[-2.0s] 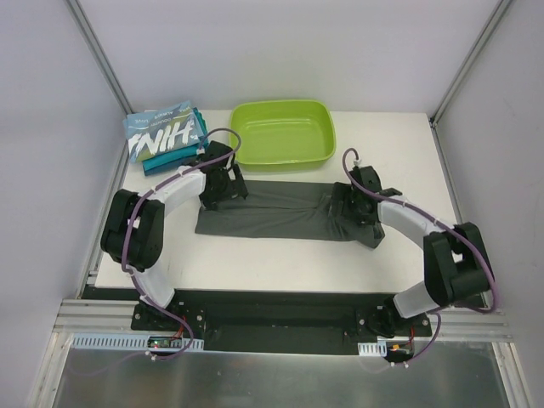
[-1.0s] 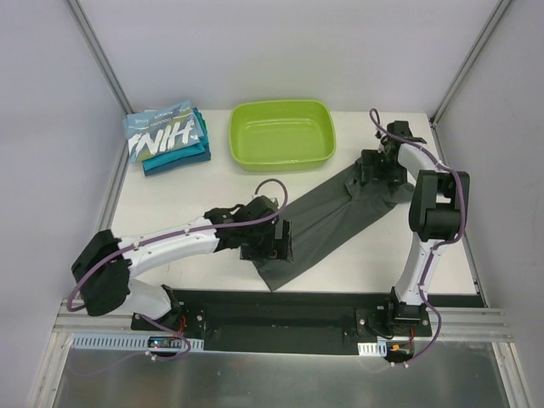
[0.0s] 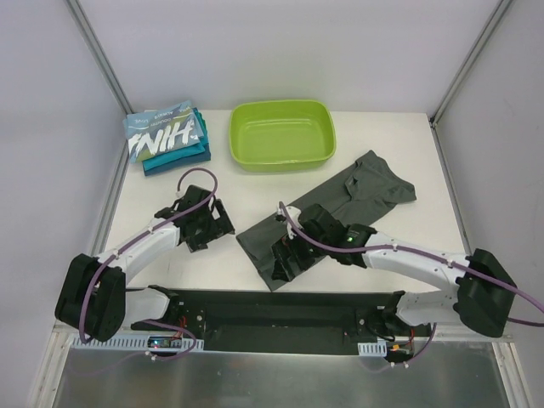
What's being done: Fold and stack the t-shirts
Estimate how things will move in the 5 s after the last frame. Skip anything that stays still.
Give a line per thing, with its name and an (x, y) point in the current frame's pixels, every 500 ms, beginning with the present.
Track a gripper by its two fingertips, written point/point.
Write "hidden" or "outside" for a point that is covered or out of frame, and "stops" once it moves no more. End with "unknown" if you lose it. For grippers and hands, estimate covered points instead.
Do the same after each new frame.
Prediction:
robot's left gripper: (208, 245)/(233, 231) (199, 250)/(225, 236) (196, 249)/(221, 235) (203, 250)/(228, 237) (228, 239)/(242, 234) (239, 238)/(240, 238) (228, 246)/(229, 246) (243, 230)/(244, 230) (279, 196)/(280, 196) (298, 185)/(299, 184) (298, 188)/(303, 188)
robot's right gripper: (273, 276)/(290, 260) (253, 278)/(271, 265) (247, 273)/(265, 261) (256, 288)/(272, 267) (264, 292)/(276, 272) (269, 289)/(275, 276) (265, 292)/(265, 291) (271, 283)/(271, 283) (321, 242)/(321, 242) (341, 228)/(341, 228) (342, 231)/(345, 231)

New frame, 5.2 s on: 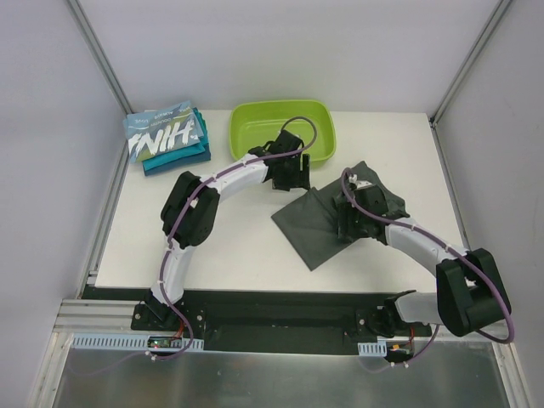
dark grey t-shirt: (337, 214) (337, 214) (337, 214) (337, 214) (337, 214) (337, 214) (335, 217) (327, 230) (302, 240) (303, 242) (311, 237)
robot's left gripper: (291, 189)/(310, 189) (275, 197)/(302, 197) (241, 219)/(268, 214) (245, 217)/(272, 212) (266, 219)/(280, 216) (274, 220)/(281, 219) (279, 221)/(280, 220) (262, 228)/(263, 227) (235, 219)/(236, 218) (265, 202)/(266, 202) (295, 195)/(296, 195)
robot's right gripper: (339, 231)/(357, 231) (331, 222)/(356, 221) (320, 234)/(344, 233) (322, 226)/(347, 218) (293, 271)/(312, 253) (297, 274)/(314, 259) (308, 266)/(314, 261) (292, 275)/(292, 274) (265, 274)/(265, 274) (303, 256)/(303, 256) (335, 249)/(335, 249)

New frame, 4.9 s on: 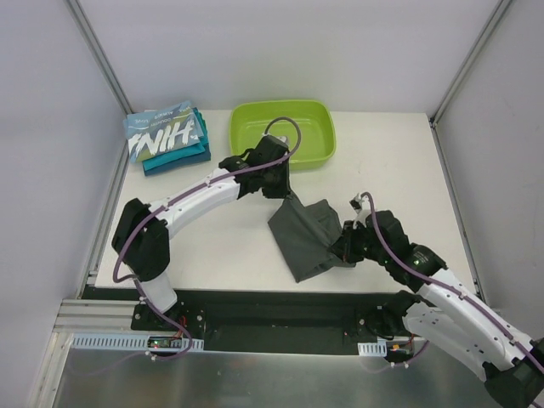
dark grey t-shirt: (309, 238) (318, 236) (327, 232) (302, 252) (296, 257) (309, 246) (317, 243) (317, 243) (311, 242) (307, 245) (307, 245)
robot's left gripper: (290, 195)/(291, 195) (314, 195)/(314, 195) (325, 198)/(326, 198) (293, 229)/(293, 229) (278, 224)/(279, 224) (297, 207)/(299, 207) (301, 194)/(328, 199) (313, 209)/(337, 214) (285, 217)/(310, 217) (266, 217)/(293, 217) (260, 234)/(286, 234)
robot's right gripper: (330, 249)/(330, 249) (349, 248)/(349, 248) (355, 248)/(355, 249) (334, 263)/(334, 263) (326, 258)/(326, 258) (344, 247)/(345, 247) (343, 225)/(369, 228) (326, 245)/(350, 249) (328, 228)/(353, 232) (326, 223)/(349, 224) (324, 228)/(347, 229)

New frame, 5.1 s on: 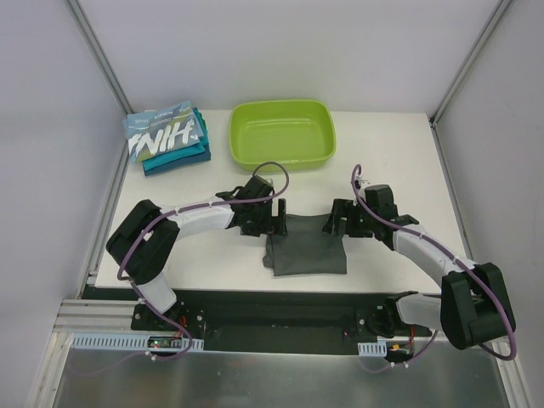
dark grey t-shirt: (307, 245) (307, 245) (302, 247) (302, 247) (303, 246) (305, 240) (265, 219) (210, 188) (184, 152) (195, 116) (188, 96)
robot's left gripper: (261, 234)/(287, 234) (267, 233)/(291, 231) (268, 232)/(291, 231) (258, 237)/(282, 235) (264, 252)/(288, 250) (280, 244)/(281, 244) (232, 214)/(233, 214) (189, 183)/(190, 184) (181, 147)/(183, 147) (184, 101)/(185, 101) (177, 76)/(179, 76)
robot's right gripper: (324, 228)/(347, 229) (318, 225)/(340, 226) (312, 227)/(327, 230) (314, 225)/(334, 231) (355, 217)/(381, 225) (362, 226)/(389, 235) (364, 226)/(391, 234) (367, 227)/(395, 236) stops

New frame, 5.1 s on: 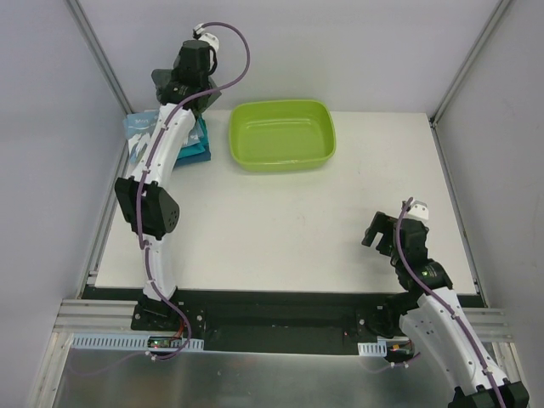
dark grey t-shirt: (185, 92) (159, 104) (168, 103) (179, 101) (184, 100) (175, 116) (168, 127) (166, 129) stops
robot's left gripper: (176, 77)/(178, 78) (147, 88)/(148, 88) (154, 85)/(156, 85) (168, 89)/(170, 89) (172, 86)/(173, 85) (150, 108)/(152, 108) (143, 125)/(146, 125) (136, 124)/(143, 124) (117, 121)/(147, 118) (178, 123)/(200, 128) (189, 133)/(193, 135)

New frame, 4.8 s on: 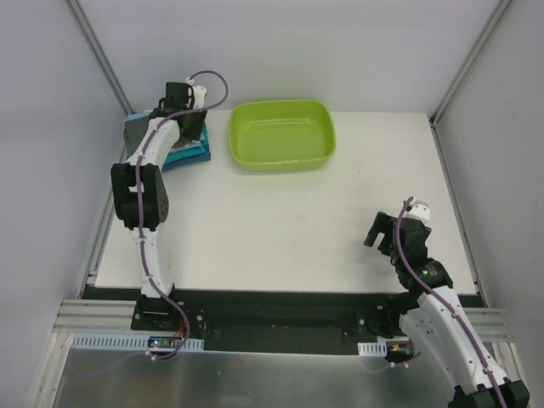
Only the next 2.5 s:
robot's left gripper: (187, 132)/(198, 135) (190, 134)/(190, 134) (187, 128)/(188, 128) (185, 135)/(201, 140) (188, 122)/(215, 127) (215, 157)/(243, 157)

